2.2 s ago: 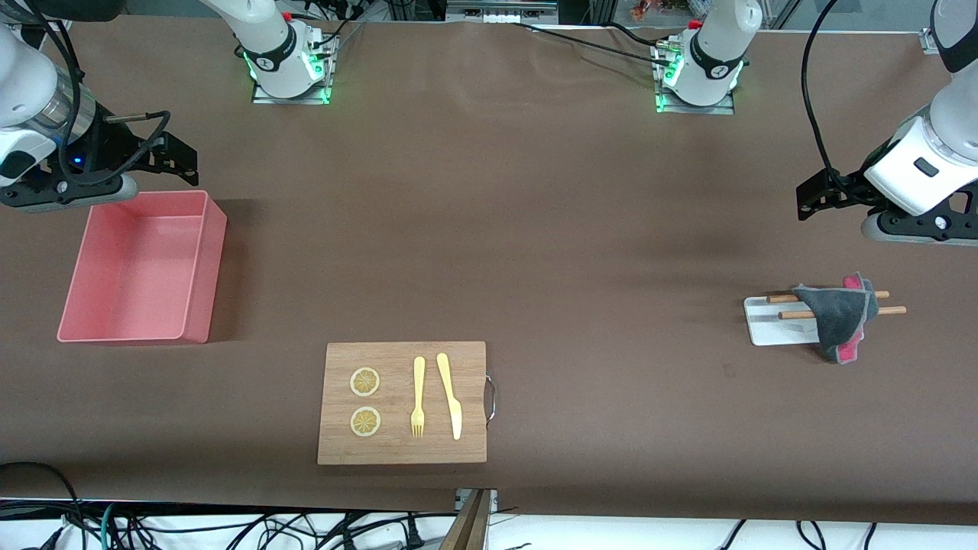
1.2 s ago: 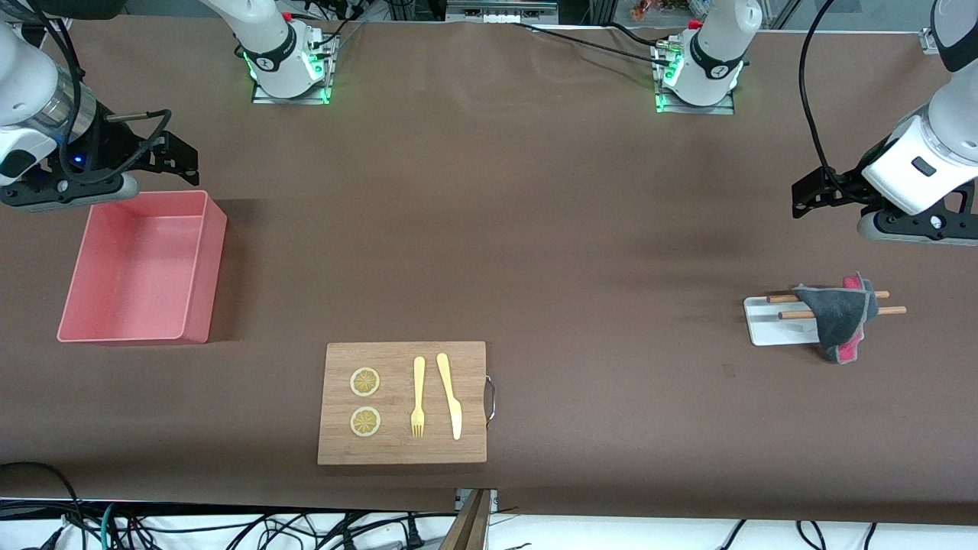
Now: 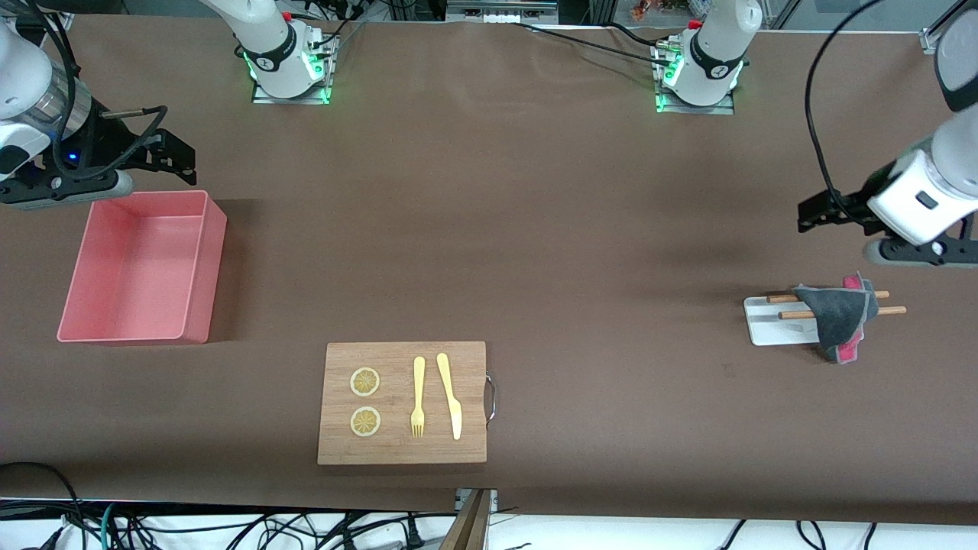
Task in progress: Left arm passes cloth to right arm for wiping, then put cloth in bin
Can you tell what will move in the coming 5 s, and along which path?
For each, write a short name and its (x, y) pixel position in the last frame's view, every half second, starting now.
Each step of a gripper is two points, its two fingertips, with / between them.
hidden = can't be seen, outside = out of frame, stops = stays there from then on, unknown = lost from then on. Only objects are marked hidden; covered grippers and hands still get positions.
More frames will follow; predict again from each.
grey and pink cloth: (839, 316) (839, 316) (839, 316) (839, 316) (839, 316) (839, 316) (842, 315) (836, 312) (734, 297) (632, 283) (553, 268)
robot's left gripper: (804, 227)/(865, 228) (860, 286)/(914, 279) (867, 308)/(900, 296) (861, 310)/(882, 304) (852, 300)/(869, 295) (854, 296)/(862, 294) (860, 297)/(861, 297) (869, 288)/(870, 288) (777, 277)/(778, 277) (630, 244)/(631, 244) (559, 249)/(559, 248)
robot's right gripper: (130, 189)/(192, 181) (130, 189)/(192, 181) (130, 189)/(192, 181) (130, 189)/(192, 181) (130, 189)/(192, 181) (130, 189)/(192, 181) (130, 189)/(192, 181) (130, 189)/(192, 181) (124, 195)/(185, 188) (168, 206)/(225, 192) (299, 187)/(341, 156)

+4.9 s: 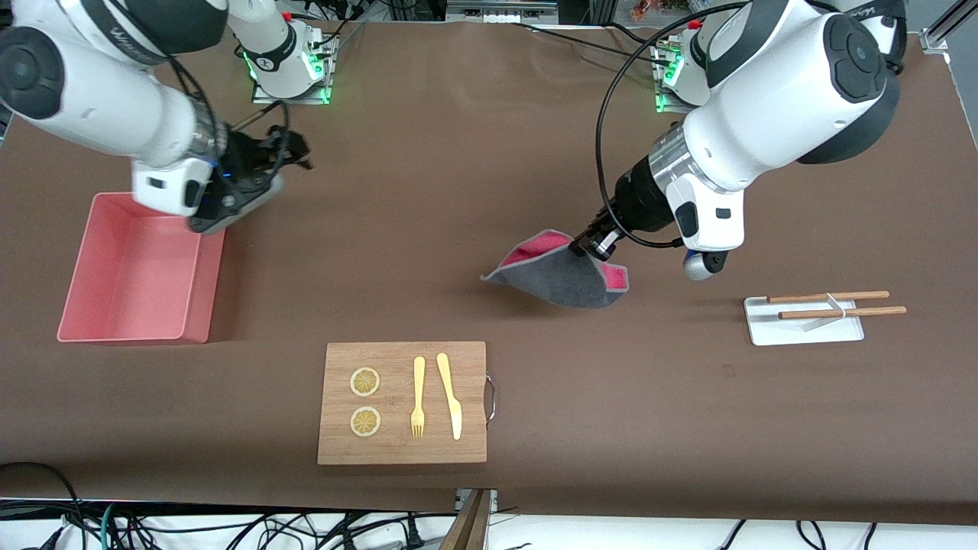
grey and pink cloth: (558, 272) (540, 259) (515, 247) (519, 253) (518, 252) (516, 252) (515, 255) (487, 265) (428, 284) (355, 303) (299, 299)
robot's left gripper: (573, 248)/(574, 247) (541, 241)/(541, 240) (517, 225)/(517, 224) (514, 227)/(515, 226) (513, 226)/(513, 225) (512, 226)/(513, 225) (512, 226)/(513, 225) (511, 237)/(518, 214) (517, 252)/(531, 201) (564, 258)/(600, 224) (690, 270)/(742, 262)
robot's right gripper: (257, 195)/(303, 167) (390, 191)/(427, 154) (449, 219)/(483, 179) (444, 241)/(475, 199) (438, 268)/(469, 225) (446, 282)/(474, 243) (464, 268)/(469, 262) (446, 266)/(447, 265) (390, 281)/(391, 280) (319, 296)/(320, 296) (260, 274)/(261, 273)

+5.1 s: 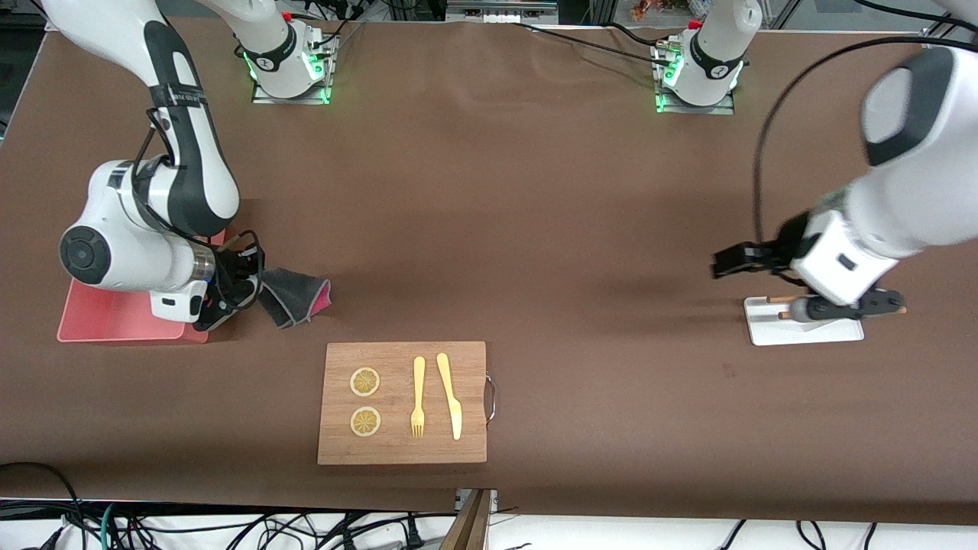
grey and pink cloth: (293, 296) (312, 313) (370, 310) (434, 303) (444, 297) (400, 296) (375, 302) (350, 308) (325, 314) (388, 304) (425, 299)
robot's left gripper: (713, 271)/(766, 267) (783, 237)/(843, 248) (801, 232)/(864, 239) (796, 219)/(858, 225) (795, 218)/(857, 224) (795, 218)/(856, 224) (794, 217)/(856, 224) (783, 213)/(844, 221) stops
robot's right gripper: (260, 273)/(261, 272) (309, 292)/(309, 291) (377, 287)/(378, 286) (445, 274)/(446, 274) (437, 278)/(438, 278) (373, 291)/(374, 290) (280, 291)/(280, 290) (234, 279)/(235, 279) (331, 279)/(332, 278) (411, 268)/(411, 267) (427, 267)/(427, 267)

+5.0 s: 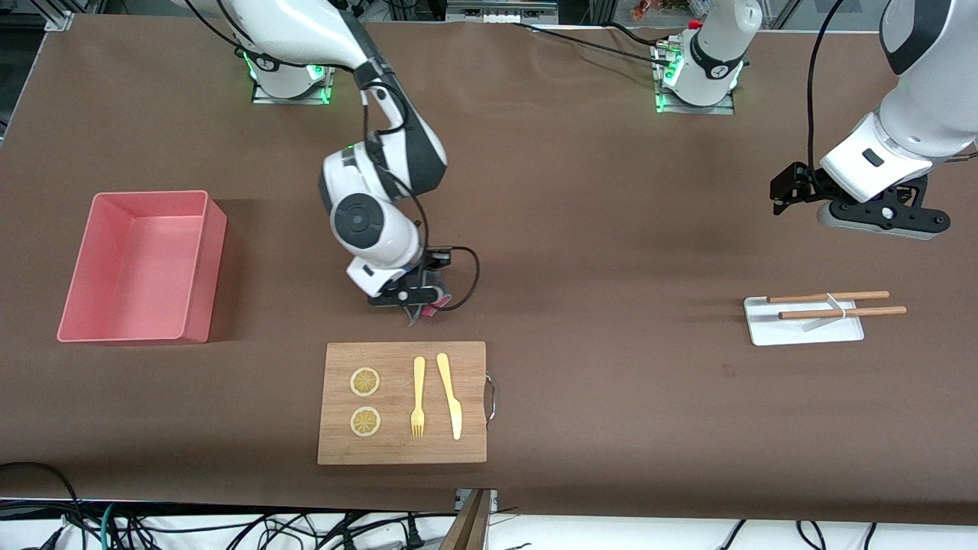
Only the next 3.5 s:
grey and pink cloth: (425, 299) (340, 284) (257, 268) (199, 259) (141, 249) (161, 266) (177, 278) (177, 278)
robot's right gripper: (427, 267)/(427, 267) (328, 252)/(329, 252) (186, 226)/(187, 226) (87, 203)/(88, 202) (105, 216)/(106, 216) (99, 227)/(119, 222) (83, 226)/(138, 213) (95, 189)/(154, 179)

